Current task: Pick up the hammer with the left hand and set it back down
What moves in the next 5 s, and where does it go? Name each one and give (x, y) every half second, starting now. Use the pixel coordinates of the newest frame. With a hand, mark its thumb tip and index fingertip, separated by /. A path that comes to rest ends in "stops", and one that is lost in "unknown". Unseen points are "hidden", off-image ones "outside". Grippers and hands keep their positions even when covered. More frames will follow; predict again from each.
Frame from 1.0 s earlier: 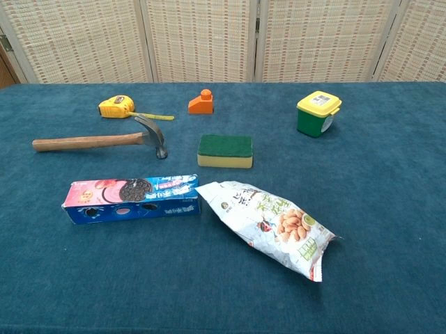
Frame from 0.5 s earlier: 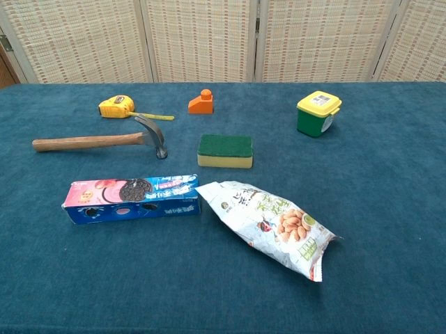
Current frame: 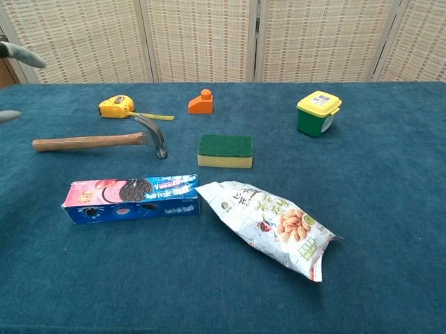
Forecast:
wooden-handled claw hammer: (107, 141) (107, 141) (107, 141) (107, 141) (107, 141) (107, 141) (102, 141) (110, 120) (137, 100) (164, 112) (161, 124)
five-fingered robot hand: (20, 113)/(45, 66) (88, 133)/(113, 95) (106, 149)/(125, 118) (109, 155)/(125, 131) (118, 153)/(130, 134) (118, 149)/(128, 134) (123, 143)/(130, 130) (136, 130)/(142, 117) (160, 106)/(166, 89) (189, 121)/(194, 104) (187, 134)/(193, 118)

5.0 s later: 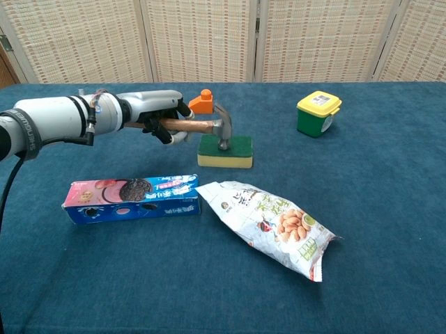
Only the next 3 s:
wooden-handled claw hammer: (161, 124) (160, 120) (151, 122) (124, 120) (104, 153) (109, 166) (109, 166)
five-fingered robot hand: (187, 134)/(193, 118) (185, 129)/(190, 112) (176, 129)/(181, 114) (149, 125)/(156, 107) (132, 147)/(150, 116) (82, 129)/(94, 81) outside

